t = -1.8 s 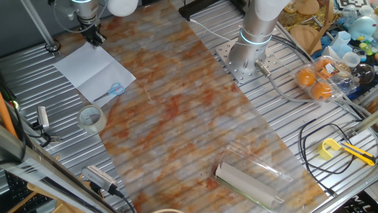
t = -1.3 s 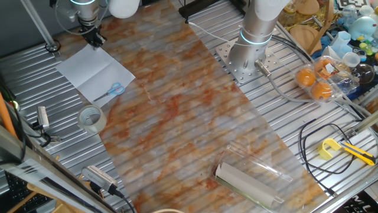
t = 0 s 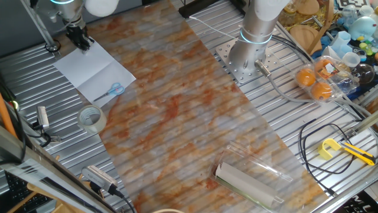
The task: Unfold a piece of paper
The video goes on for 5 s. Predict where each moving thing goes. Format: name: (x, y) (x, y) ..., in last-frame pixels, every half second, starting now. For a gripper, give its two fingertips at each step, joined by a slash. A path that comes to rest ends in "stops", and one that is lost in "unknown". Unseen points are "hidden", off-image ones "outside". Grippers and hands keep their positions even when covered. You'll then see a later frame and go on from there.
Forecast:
gripper: (85, 55)/(85, 55) (85, 58)/(85, 58) (84, 63)/(84, 63) (83, 69)/(83, 69) (83, 70)/(83, 70) (82, 70)/(82, 70) (81, 72)/(81, 72) (81, 77)/(81, 77) stops

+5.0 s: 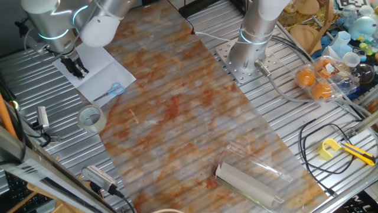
gripper: (82, 79)/(82, 79) (81, 80)/(81, 80) (81, 77)/(81, 77) (79, 70)/(79, 70) (81, 62)/(81, 62) (84, 57)/(84, 57) (88, 51)/(88, 51) (93, 46)/(93, 46) (95, 46)/(95, 46) (94, 46)/(94, 46) (85, 51)/(85, 51)

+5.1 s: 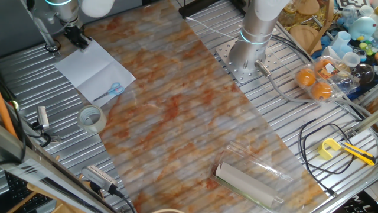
gripper: (84, 52)/(84, 52) (81, 58)/(81, 58) (77, 62)/(77, 62) (75, 65)/(75, 65) (72, 66)/(72, 66) (72, 67)/(72, 67) (71, 68)/(71, 68) (71, 67)/(71, 67) (70, 72)/(70, 72) (70, 76)/(70, 76) (72, 76)/(72, 76)

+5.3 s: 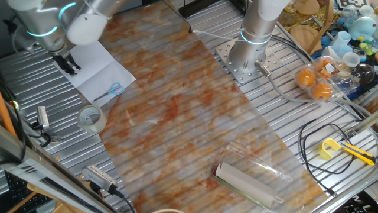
gripper: (76, 76)/(76, 76) (79, 78)/(79, 78) (80, 80)/(80, 80) (80, 79)/(80, 79) (81, 83)/(81, 83) (81, 84)/(81, 84) (81, 84)/(81, 84) (80, 82)/(80, 82) (78, 75)/(78, 75) (77, 68)/(77, 68) (77, 60)/(77, 60)

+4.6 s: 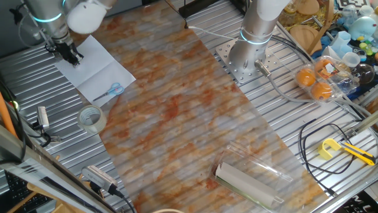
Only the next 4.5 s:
gripper: (77, 66)/(77, 66) (78, 58)/(78, 58) (83, 53)/(83, 53) (88, 49)/(88, 49) (90, 49)/(90, 49) (90, 49)/(90, 49) (93, 48)/(93, 48) stops

